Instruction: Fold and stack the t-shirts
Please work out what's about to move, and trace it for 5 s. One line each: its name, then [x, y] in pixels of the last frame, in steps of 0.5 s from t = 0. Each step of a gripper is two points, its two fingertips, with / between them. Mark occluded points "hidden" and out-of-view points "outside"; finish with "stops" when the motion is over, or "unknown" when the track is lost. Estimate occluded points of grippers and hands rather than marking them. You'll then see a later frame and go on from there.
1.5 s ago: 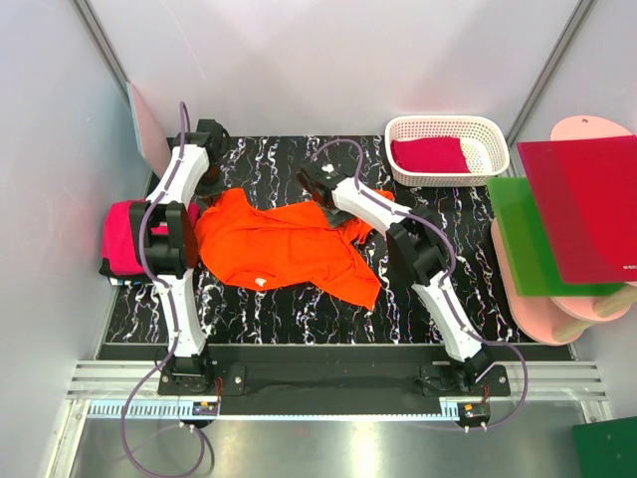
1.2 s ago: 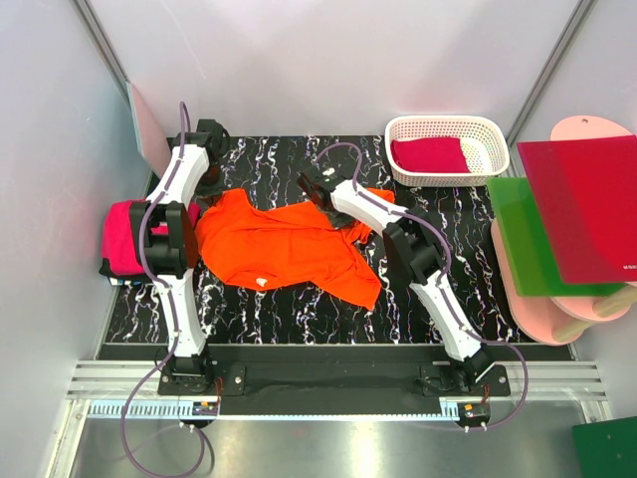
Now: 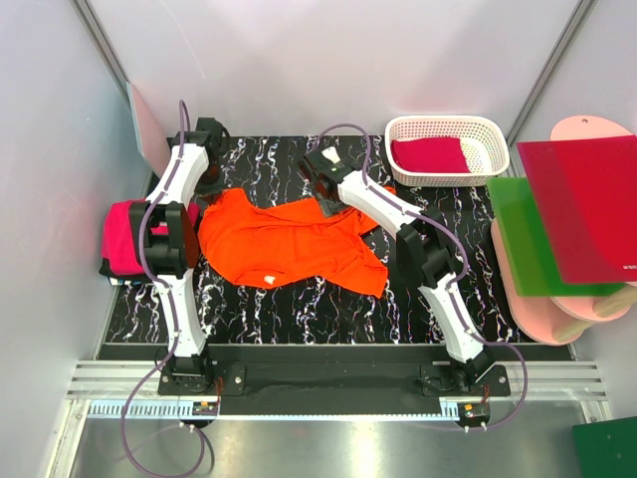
orange t-shirt: [291, 242] [292, 241] [294, 239] [297, 235] [301, 230] [302, 228] stops
robot's right gripper: [340, 211]/[366, 198] [334, 218]/[343, 214] [345, 200]/[345, 200] [347, 152]/[355, 152] [356, 178]/[383, 174] [353, 159]/[379, 160] [349, 159]/[368, 164] [350, 168]/[367, 173] [350, 176]/[366, 180] [349, 173]/[368, 178] [349, 152]/[366, 157]

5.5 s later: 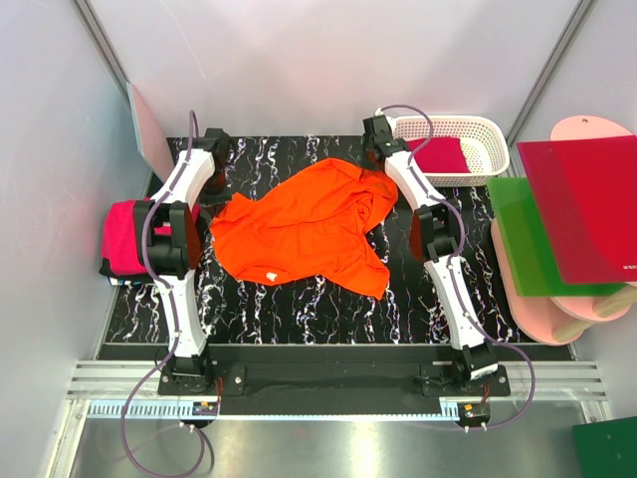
orange t-shirt: [305, 227] [305, 226] [304, 222] [308, 214] [304, 244] [202, 320] [221, 314] [211, 319] [184, 324] [188, 326] [192, 328]
robot's left gripper: [214, 216]/[214, 216] [213, 217]/[213, 217] [212, 210]/[212, 210] [186, 176]/[186, 176] [142, 230]/[142, 230] [23, 172]/[23, 172] [213, 166]/[213, 166] [141, 166]/[141, 166] [53, 219]/[53, 219] [69, 209]/[69, 209] [69, 216]/[69, 216]
robot's right gripper: [362, 166]/[364, 166] [363, 171]/[363, 171] [367, 135]/[367, 135] [400, 111]/[400, 111] [470, 163]/[470, 163] [506, 159]/[506, 159] [361, 209]/[380, 207] [324, 245]/[342, 245] [279, 298]/[294, 299] [257, 341]/[273, 340] [238, 333]/[257, 328]

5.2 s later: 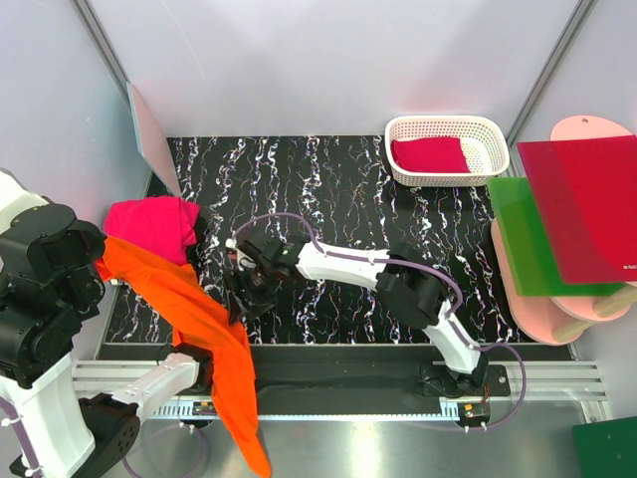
orange t-shirt: [194, 329] [200, 320] [217, 291] [225, 275] [223, 286] [226, 288] [227, 289] [227, 289] [227, 289] [227, 289] [238, 286]
robot's left gripper: [67, 217]/[68, 217] [69, 216]/[69, 216] [93, 201]/[93, 201] [105, 196]/[105, 196] [121, 200]/[121, 200] [139, 211]/[139, 211] [147, 216]/[147, 216] stops
robot's right gripper: [231, 323]/[250, 318] [235, 321]/[235, 321] [283, 221]/[283, 221] [285, 269]/[306, 261] [302, 260]/[332, 253] [258, 242]/[272, 245] [268, 259]/[283, 261] [262, 265]/[278, 267] [255, 257]/[270, 260] [267, 265]/[267, 265] [324, 180]/[324, 180]

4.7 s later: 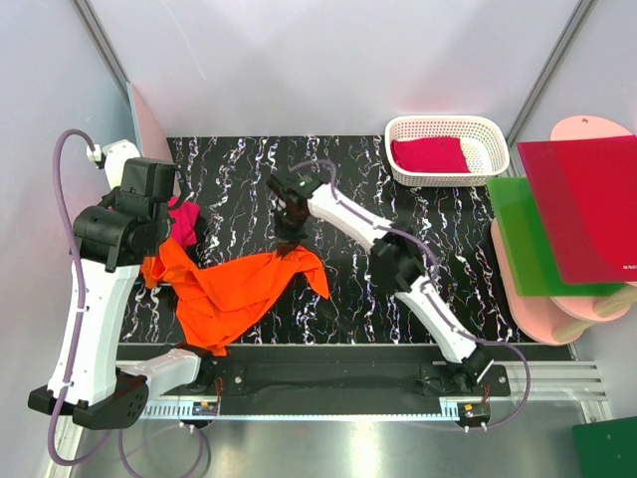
orange t-shirt: [227, 289] [246, 285] [283, 270] [301, 255] [289, 263] [309, 273] [307, 262] [307, 274] [307, 278] stops
robot's left gripper: [145, 217]/[145, 217] [148, 223]/[148, 223] [139, 202]/[139, 202] [86, 219]/[86, 219] [165, 126]/[165, 126] [226, 172]/[226, 172] [201, 176]/[201, 176] [207, 229]/[208, 229] [213, 268]/[213, 268] [194, 279]/[229, 266] [234, 247]/[234, 247]
robot's right gripper: [281, 255]/[281, 255] [369, 191]/[369, 191] [396, 198]/[396, 198] [474, 195]/[474, 195] [446, 171]/[446, 171] [388, 187]/[388, 187] [389, 163]/[389, 163] [399, 210]/[399, 210] [402, 228]/[402, 228] [386, 242]/[418, 240] [378, 215]/[378, 215]

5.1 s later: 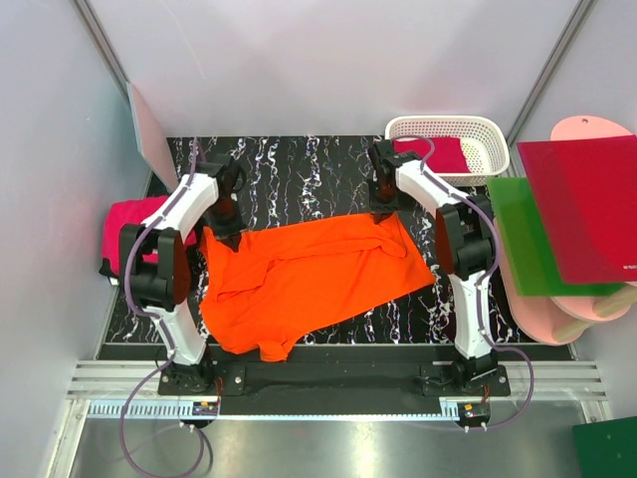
orange t-shirt: [307, 279] [307, 279] [307, 278] [309, 273] [310, 272] [310, 272] [311, 271] [320, 264] [328, 267] [333, 258] [332, 254]
robot's left gripper: [236, 249]/[236, 249] [232, 252]/[232, 252] [230, 253]/[230, 253] [229, 258]/[229, 258] [229, 256]/[229, 256] [230, 258]/[230, 258] [229, 252]/[229, 252] [233, 245]/[233, 245] [245, 240]/[245, 240] [253, 211]/[253, 211] [233, 190]/[261, 183]
robot's right gripper: [377, 221]/[377, 221] [383, 210]/[383, 210] [389, 218]/[389, 218] [394, 190]/[394, 190] [405, 193]/[405, 193] [390, 211]/[390, 211] [376, 212]/[376, 212] [397, 208]/[397, 208] [410, 217]/[410, 217] [419, 197]/[419, 197] [406, 219]/[437, 220]

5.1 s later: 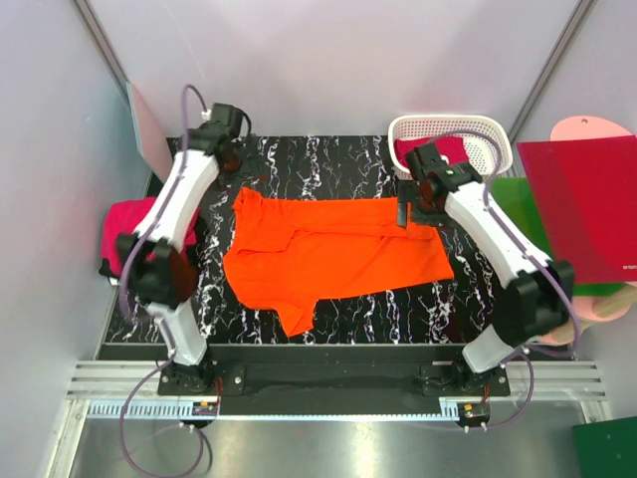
orange t-shirt: [331, 254] [331, 254] [331, 254] [331, 254] [331, 254] [330, 257] [326, 263] [321, 270] stops
robot's left gripper: [229, 189]/[261, 179] [262, 312]/[282, 307] [282, 312]/[304, 307] [298, 293]/[303, 292] [284, 306]/[308, 303] [287, 324]/[287, 324] [273, 336]/[274, 336] [258, 350]/[270, 350] [262, 350]/[262, 350] [267, 310]/[268, 310] [271, 300]/[271, 300]
robot's right gripper: [407, 226]/[439, 227] [409, 272]/[440, 277] [408, 281]/[439, 288] [404, 276]/[434, 282] [402, 276]/[433, 281] [401, 276]/[431, 281] [406, 275]/[436, 283] [397, 309]/[418, 328] [391, 302]/[409, 323] [388, 290]/[407, 309] [415, 292]/[436, 308]

